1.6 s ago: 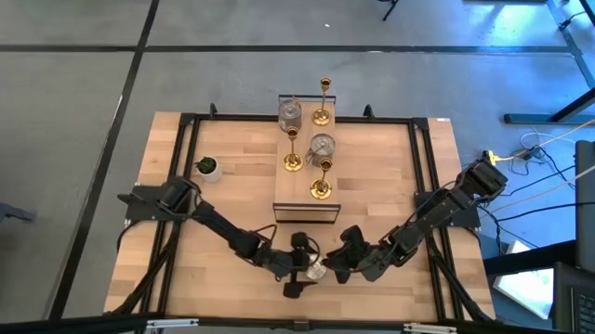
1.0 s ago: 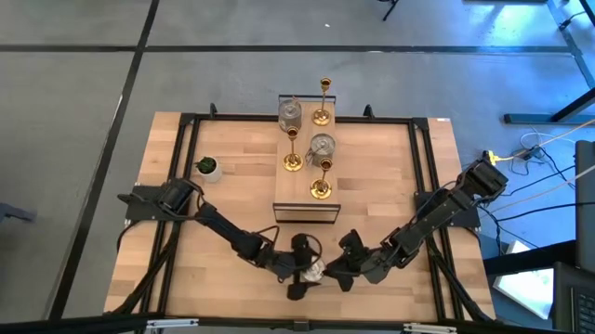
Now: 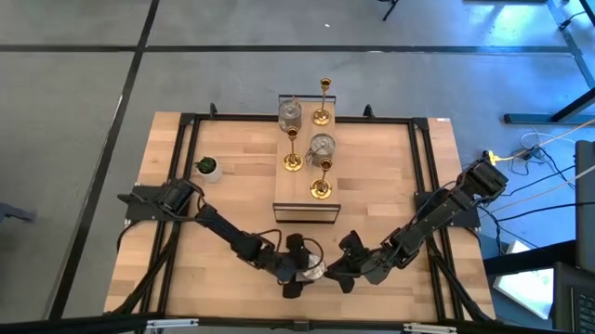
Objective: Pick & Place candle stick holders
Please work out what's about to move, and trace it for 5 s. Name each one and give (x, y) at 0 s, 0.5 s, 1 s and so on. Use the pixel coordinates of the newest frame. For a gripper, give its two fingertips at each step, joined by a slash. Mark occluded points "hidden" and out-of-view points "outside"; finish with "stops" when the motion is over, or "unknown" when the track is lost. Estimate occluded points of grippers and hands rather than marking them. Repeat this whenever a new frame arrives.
silver glass jar candle holder: (312, 268) (312, 266) (312, 265) (310, 268) (294, 263) (284, 248) (279, 212) (292, 183) stops
robot's left gripper: (315, 257)/(314, 282) (320, 252)/(320, 278) (319, 254)/(320, 278) (315, 262)/(316, 284) (299, 253)/(301, 277) (290, 238)/(292, 263) (284, 193)/(291, 217) (297, 169)/(307, 191) (295, 169)/(305, 187) (295, 175)/(305, 195) (294, 173)/(304, 193)
robot's right gripper: (323, 275)/(327, 269) (321, 271)/(325, 265) (320, 269)/(324, 263) (320, 269)/(324, 264) (322, 271)/(326, 265) (324, 271)/(328, 265) (323, 269)/(328, 263) (322, 266)/(327, 260) stops

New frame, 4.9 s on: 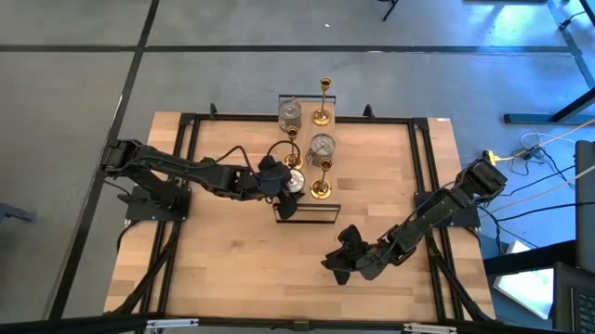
robot's left gripper: (295, 173)/(305, 194) (294, 178)/(303, 199) (295, 178)/(303, 200) (295, 179)/(303, 202) (293, 176)/(301, 200) (292, 175)/(301, 199) (290, 176)/(299, 199) (288, 180)/(297, 204) (281, 177)/(291, 200) (272, 185)/(279, 209) (237, 212)/(238, 234)

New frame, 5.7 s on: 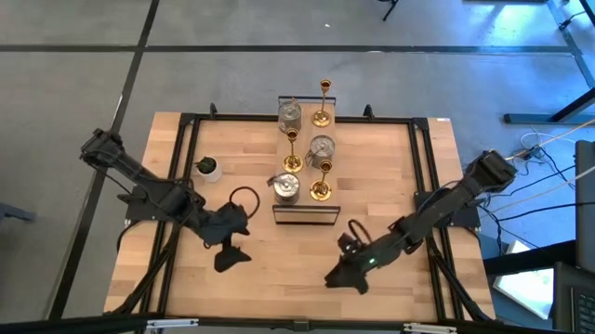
robot's left gripper: (249, 235)/(250, 259) (263, 233)/(267, 257) (277, 195)/(292, 209) (289, 189)/(304, 198) (274, 183)/(288, 193) (281, 170)/(294, 179) (291, 176)/(291, 176) (295, 186)/(295, 186) (290, 184)/(290, 184) (285, 182)/(285, 182) (283, 183)/(283, 183)
robot's right gripper: (324, 286)/(324, 280) (348, 271)/(341, 259) (353, 272)/(348, 258) (383, 259)/(379, 251) (395, 257)/(390, 250) (395, 257)/(390, 249) (398, 253)/(393, 246) (401, 253)/(396, 246) (404, 254)/(398, 247) stops

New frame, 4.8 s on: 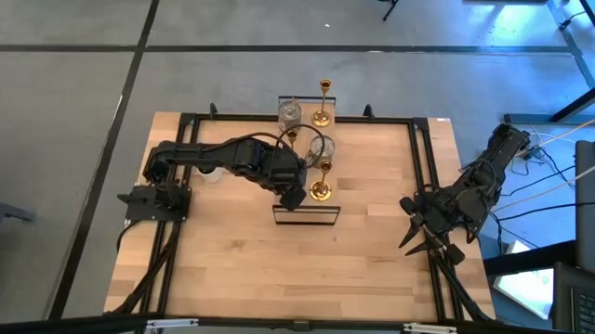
robot's left gripper: (284, 182)/(284, 182) (284, 184)/(284, 184) (284, 187)/(284, 187) (288, 171)/(288, 171) (289, 154)/(289, 154) stops
robot's right gripper: (405, 255)/(400, 248) (405, 255)/(400, 248) (407, 257)/(401, 250) (407, 257)/(401, 250) (406, 251)/(405, 250) (400, 187)/(400, 187) (398, 227)/(398, 227) (378, 212)/(378, 212) (373, 183)/(373, 183) (378, 186)/(378, 186) (386, 180)/(386, 180)

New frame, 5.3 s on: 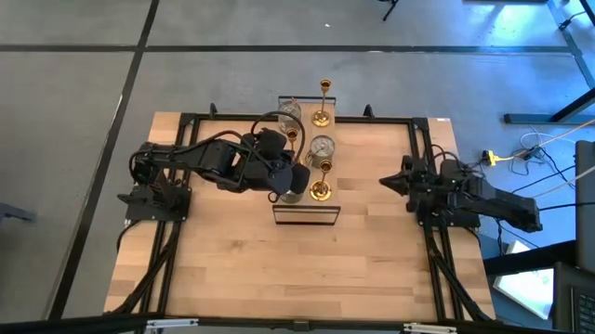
robot's left gripper: (293, 152)/(293, 152) (293, 154)/(293, 154) (294, 158)/(294, 158) (306, 175)/(306, 175) (297, 192)/(297, 192) (280, 187)/(280, 188) (255, 176)/(255, 176) (232, 166)/(232, 166) (224, 175)/(224, 175) (226, 193)/(226, 193) (232, 200)/(232, 200)

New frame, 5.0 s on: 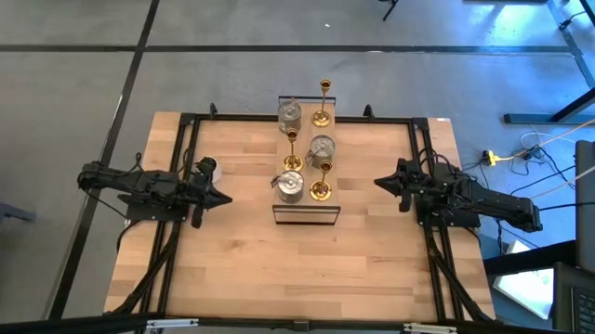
robot's left gripper: (232, 200)/(232, 200) (232, 199)/(232, 199) (234, 188)/(234, 188) (235, 193)/(235, 193) stops

